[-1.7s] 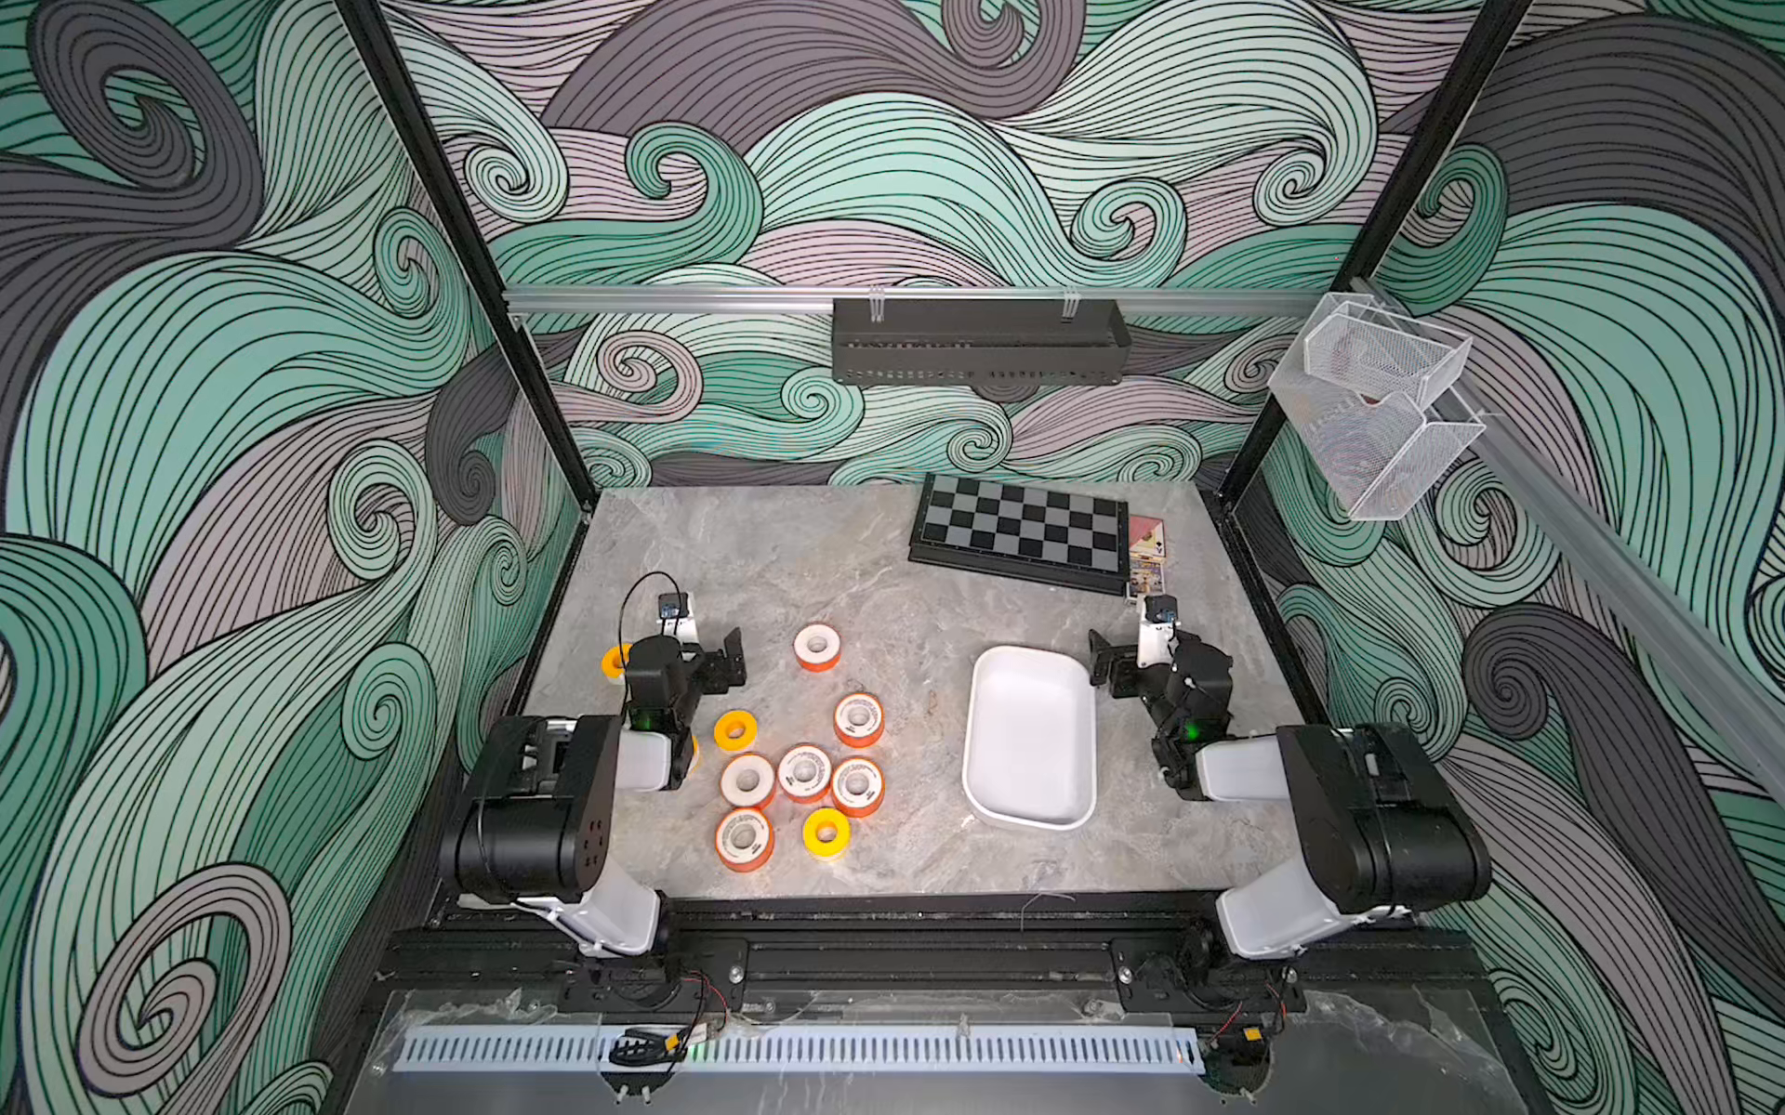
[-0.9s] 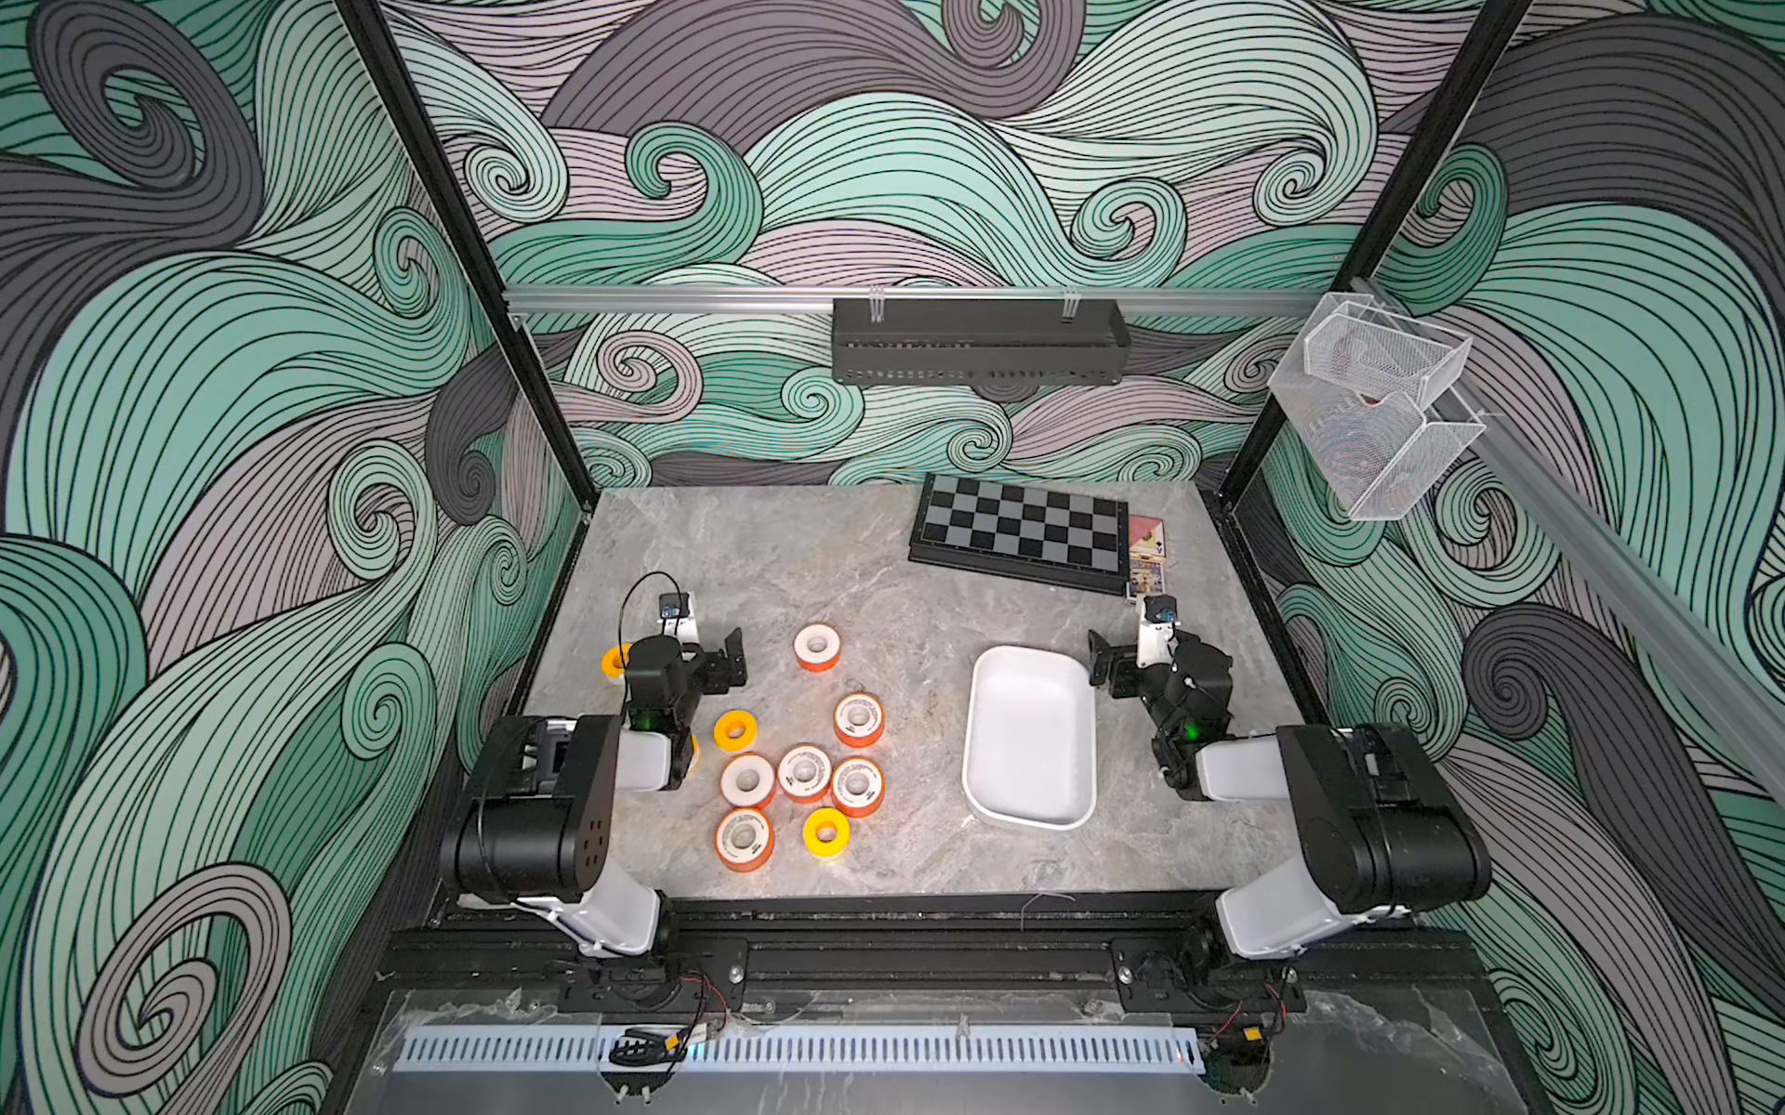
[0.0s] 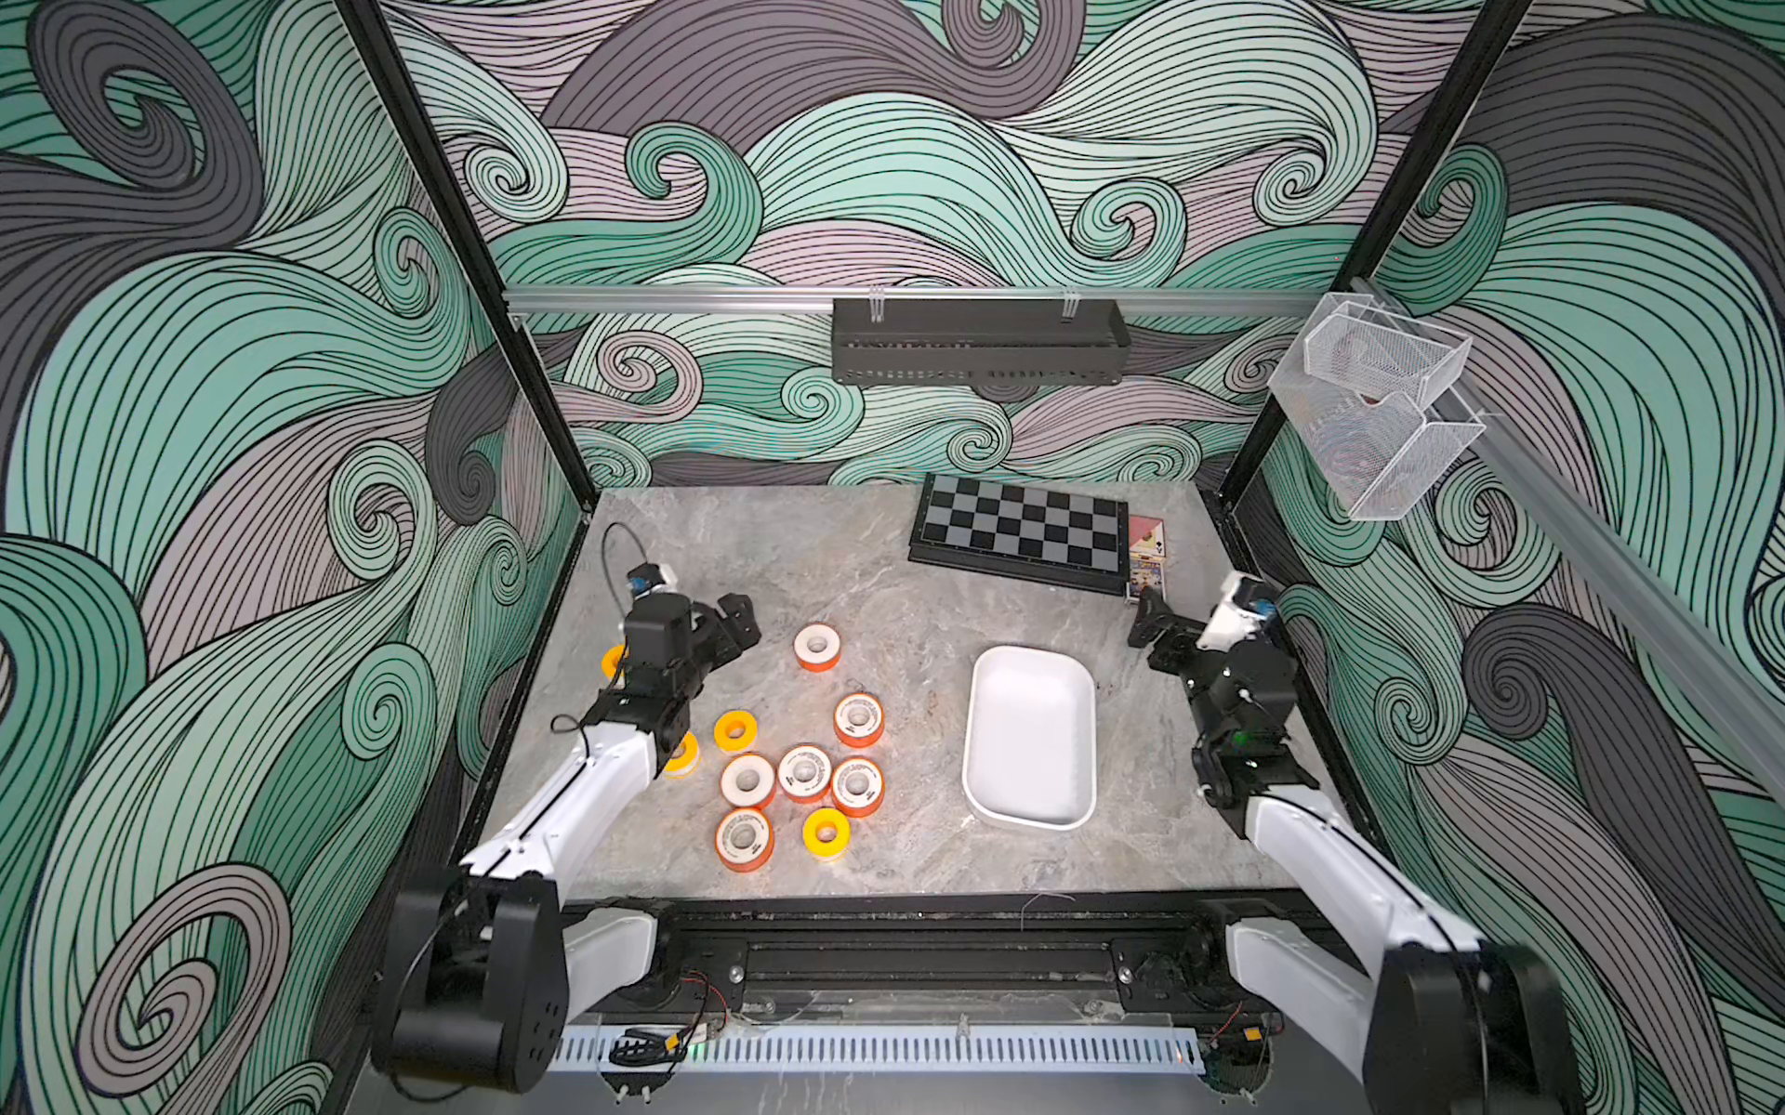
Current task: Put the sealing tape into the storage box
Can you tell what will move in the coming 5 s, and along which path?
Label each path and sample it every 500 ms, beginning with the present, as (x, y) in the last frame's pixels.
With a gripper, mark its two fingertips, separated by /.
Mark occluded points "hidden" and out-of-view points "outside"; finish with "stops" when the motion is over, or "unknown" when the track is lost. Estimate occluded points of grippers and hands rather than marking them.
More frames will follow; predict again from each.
orange and white tape roll: (817, 647) (817, 647) (817, 646) (817, 645) (817, 644) (870, 643) (967, 661) (1006, 695) (989, 694) (991, 683) (1006, 679)
robot's left gripper: (696, 630)/(751, 600) (792, 636)/(849, 623) (787, 664)/(850, 661) (789, 659)/(844, 657) (793, 655)/(838, 653) (830, 642)/(877, 644) (973, 656)/(1022, 673) (990, 702)/(1036, 719) (957, 685)/(1003, 704) (974, 685)/(1019, 703) (991, 673)/(1036, 689)
robot's right gripper: (1146, 589)/(1213, 608) (1081, 681)/(1137, 695) (1058, 694)/(1117, 704) (1056, 690)/(1115, 701) (1055, 689)/(1113, 699) (1053, 688)/(1111, 698) (1081, 685)/(1143, 702) (1106, 690)/(1168, 712) stops

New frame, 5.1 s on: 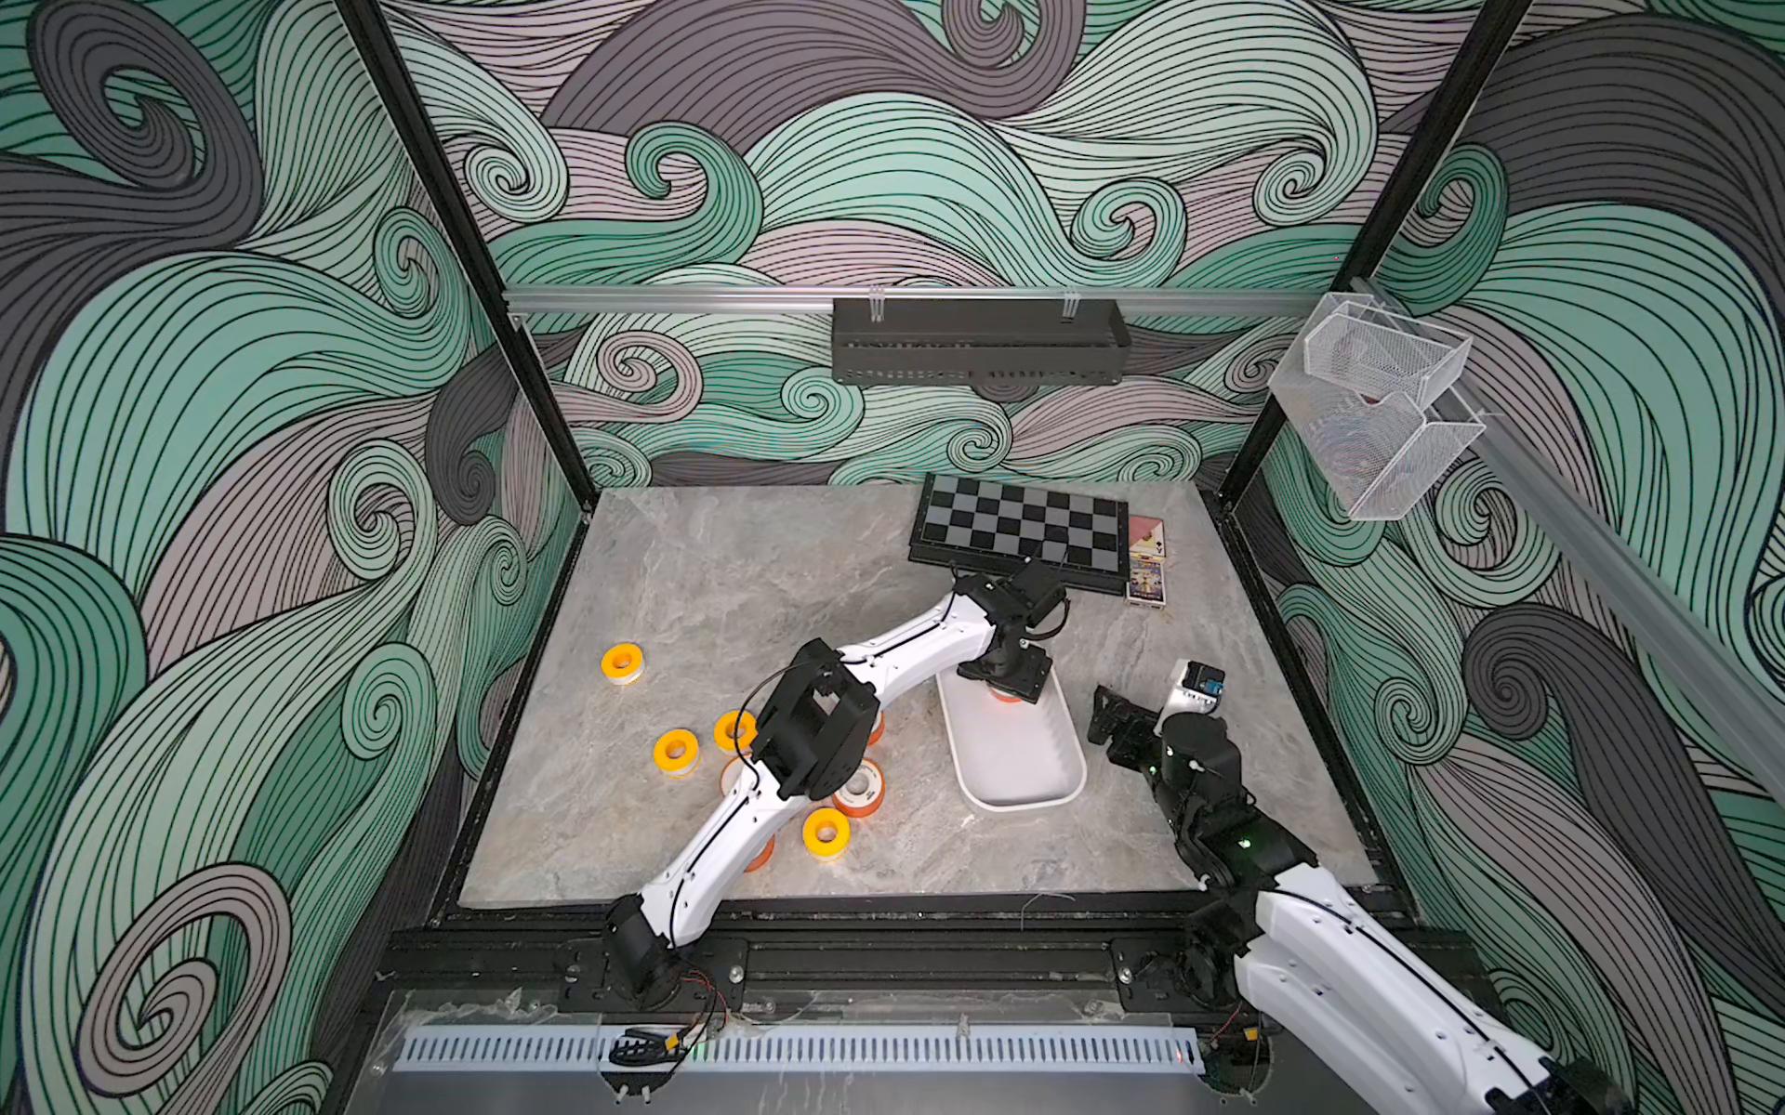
orange and white tape roll: (859, 719) (859, 719) (859, 719) (859, 719) (859, 719) (859, 719) (859, 719) hidden hidden (979, 681) (984, 705)
robot's left gripper: (990, 675)/(1035, 691) (988, 673)/(1040, 692) (916, 635)/(978, 654) (708, 727)/(781, 740) (687, 733)/(760, 742) stops
robot's right gripper: (1098, 690)/(1159, 712) (1096, 691)/(1160, 713) (1072, 677)/(1134, 686) (910, 692)/(964, 660) (835, 731)/(883, 691) (834, 738)/(877, 702) (839, 732)/(876, 701) (848, 721)/(884, 690) (937, 672)/(979, 652) (951, 684)/(993, 667) (957, 708)/(998, 692)

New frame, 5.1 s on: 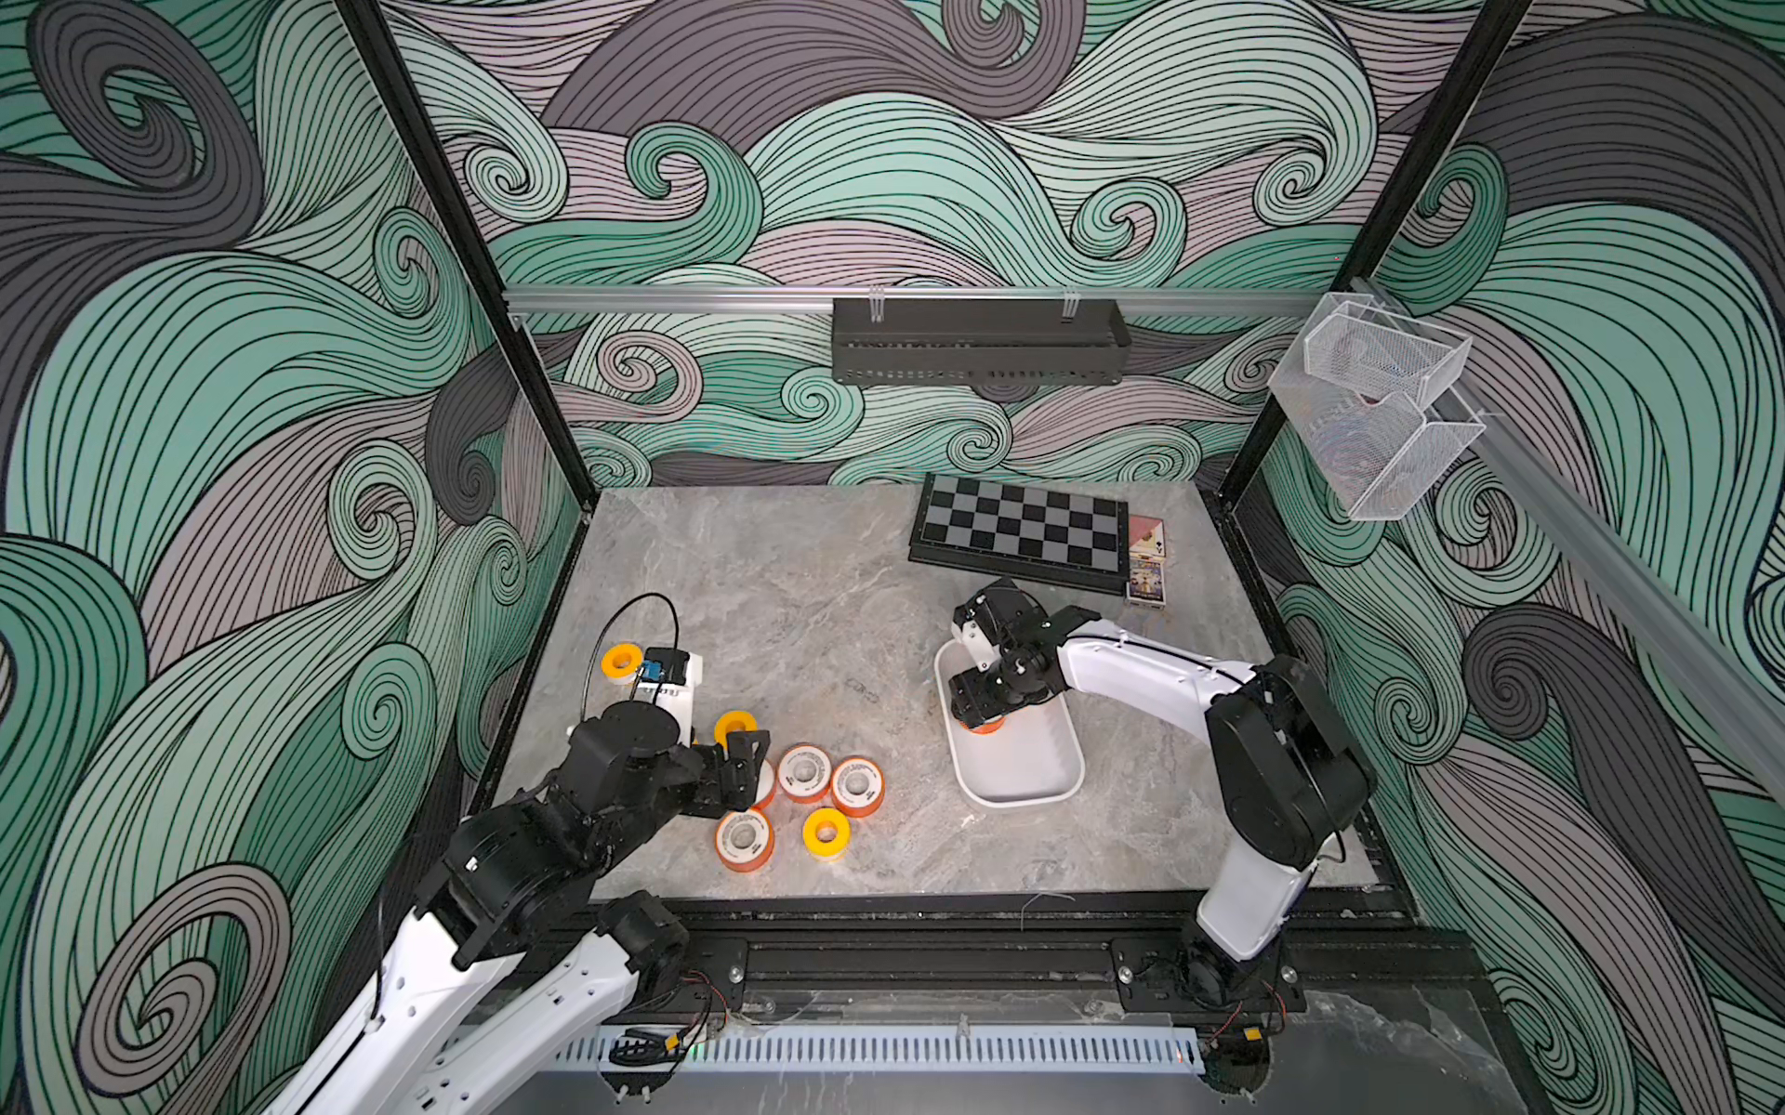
robot's left gripper: (697, 732)/(767, 738) (697, 732)/(767, 738) (699, 733)/(768, 738) (712, 733)/(782, 737) (787, 761)/(845, 761) (818, 779)/(875, 782) (829, 788)/(884, 792) (829, 796)/(884, 801) stops
robot's right gripper: (958, 712)/(1000, 696) (951, 716)/(993, 700) (950, 721)/(997, 702) (965, 698)/(1016, 677) (999, 708)/(1052, 690) (1001, 694)/(1059, 677) stops

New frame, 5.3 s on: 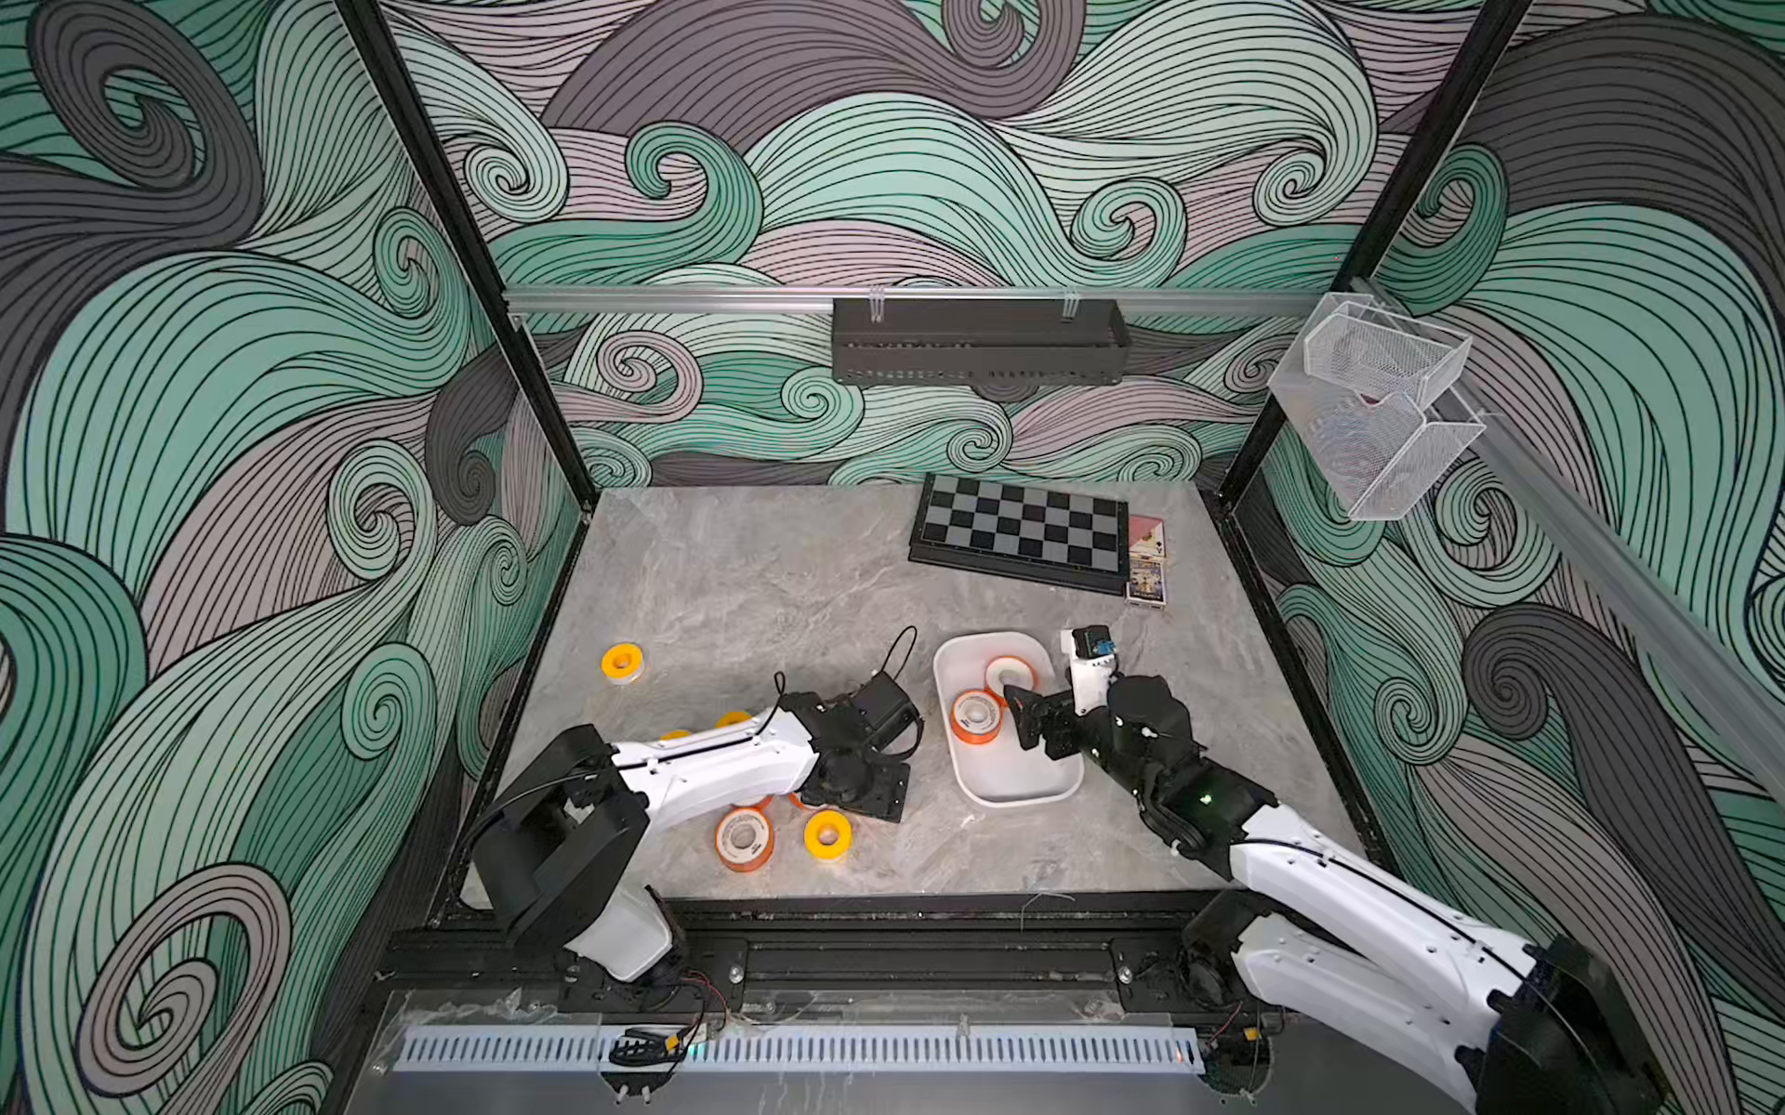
orange and white tape roll: hidden (870, 789) (870, 789) (867, 793) (891, 766) (958, 728) (1015, 726) (1025, 738) stops
robot's left gripper: (838, 793)/(895, 803) (849, 753)/(909, 767) (846, 756)/(906, 775) (846, 787)/(898, 806) (852, 779)/(898, 796) (949, 696)/(998, 713) (1003, 720)/(1049, 742) (1006, 734)/(1050, 757) (1003, 732)/(1048, 758) (1008, 724)/(1058, 756) (924, 672)/(981, 705)
robot's right gripper: (1005, 689)/(1065, 673) (1006, 689)/(1066, 672) (1007, 688)/(1068, 672) (1006, 690)/(1067, 673) (1028, 680)/(1094, 672) (1128, 684)/(1187, 714) (1138, 683)/(1193, 718) (1137, 684)/(1192, 719) (1133, 687)/(1188, 721) (1131, 687)/(1187, 720) (1107, 677)/(1162, 697)

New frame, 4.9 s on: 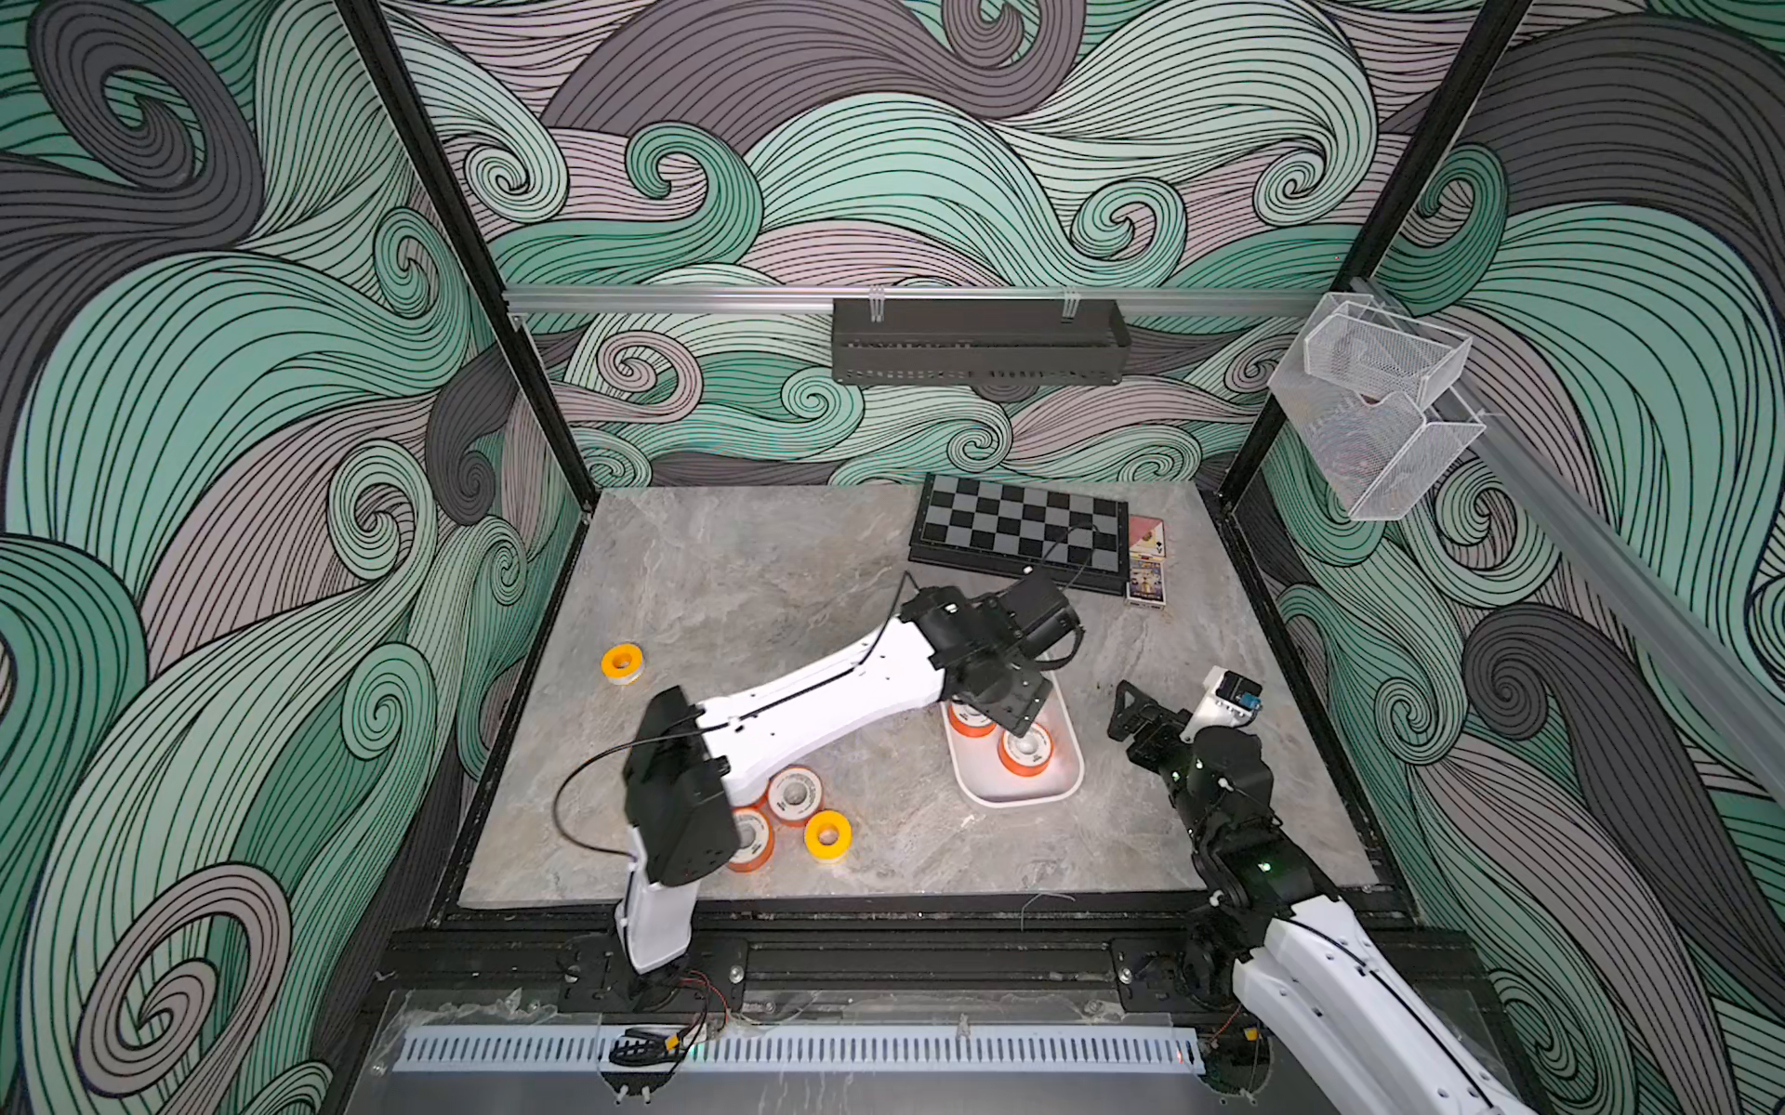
orange and white tape roll: (795, 797) (795, 797) (795, 797) (795, 797) (795, 797) (809, 781) (888, 719) (982, 735) (984, 761) stops
robot's left gripper: (967, 673)/(1022, 707) (743, 692)/(811, 710) (656, 723)/(731, 731) stops
robot's right gripper: (1121, 684)/(1178, 712) (964, 681)/(1011, 667) (813, 794)/(847, 741) (794, 834)/(818, 771) (785, 831)/(806, 769) (787, 816)/(807, 765) (882, 727)/(913, 686) (967, 749)/(1006, 714) (977, 783)/(1008, 735) (982, 759)/(1017, 716) (994, 749)/(1028, 735)

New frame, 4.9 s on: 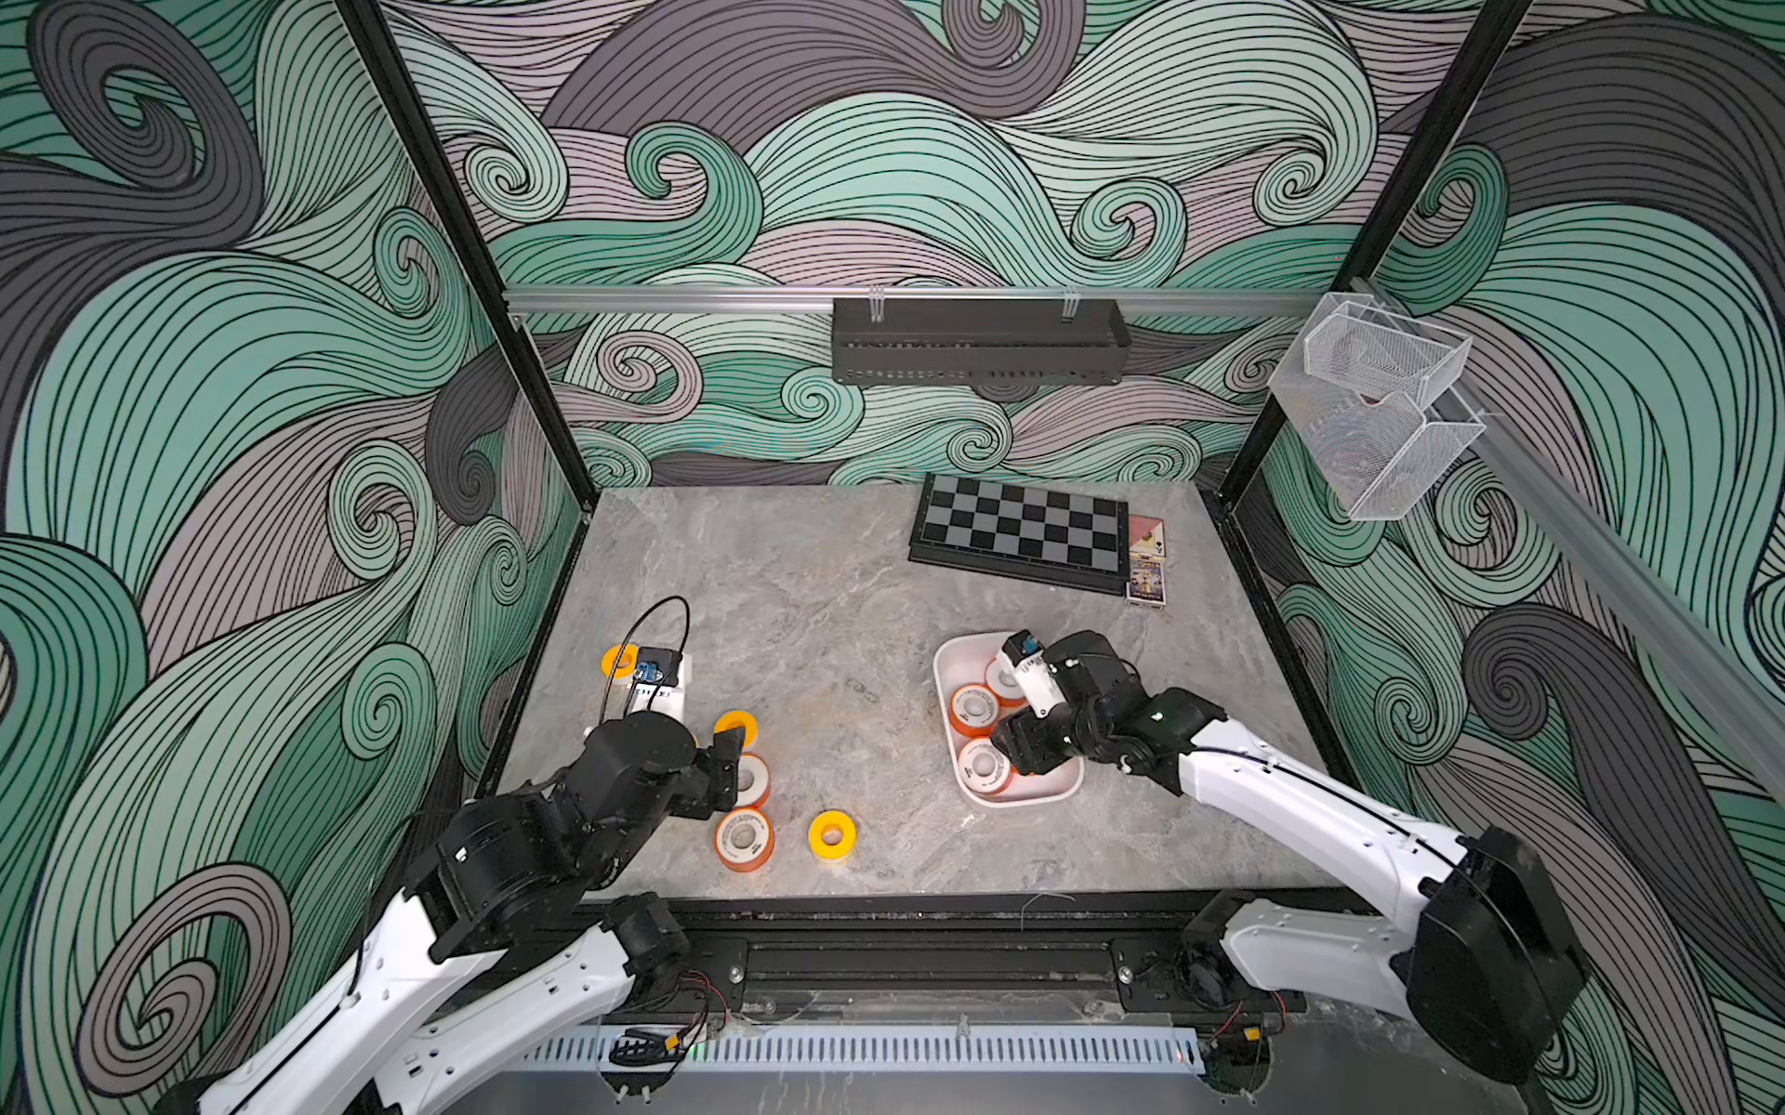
orange and white tape roll: (742, 780) (742, 780) (742, 780) (742, 780) hidden hidden hidden (750, 780) (773, 764) (883, 685) (982, 644)
robot's left gripper: (668, 726)/(742, 734) (670, 727)/(744, 736) (668, 728)/(742, 738) (673, 728)/(748, 738) (726, 757)/(795, 761) (712, 782)/(779, 763) (713, 798)/(778, 776) (726, 795)/(779, 776) (740, 776)/(790, 760) (862, 680)/(913, 677) (964, 642)/(1014, 647)
robot's right gripper: (993, 740)/(1030, 719) (1007, 757)/(1042, 749) (988, 738)/(1030, 735) (980, 712)/(1020, 709) (1000, 712)/(1039, 703) (1007, 707)/(1048, 699) (1006, 700)/(1050, 691) (1007, 704)/(1050, 695) (1014, 703)/(1060, 696) (1087, 693)/(1143, 706) (1101, 691)/(1157, 707)

